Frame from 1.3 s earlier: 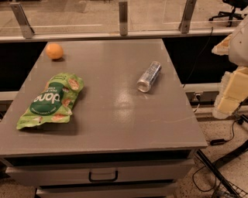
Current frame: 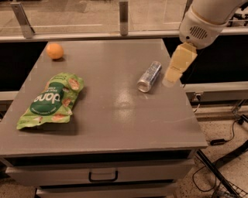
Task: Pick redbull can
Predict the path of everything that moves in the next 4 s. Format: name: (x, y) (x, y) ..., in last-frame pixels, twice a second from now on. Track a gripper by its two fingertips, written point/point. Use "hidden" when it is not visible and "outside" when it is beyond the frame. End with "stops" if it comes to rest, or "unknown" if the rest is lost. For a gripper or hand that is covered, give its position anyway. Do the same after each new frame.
silver and blue Red Bull can: (150, 77) (150, 77) (150, 77) (150, 77) (150, 77) (150, 77) (152, 78) (147, 76) (141, 72)
robot gripper: (167, 84)/(193, 40) (147, 79)/(185, 49) (139, 76)/(183, 54) (136, 75)/(184, 57) (133, 74)/(181, 61) (136, 77)/(173, 67) (142, 78)/(160, 73) (138, 74)/(151, 67) (132, 70)/(143, 62)

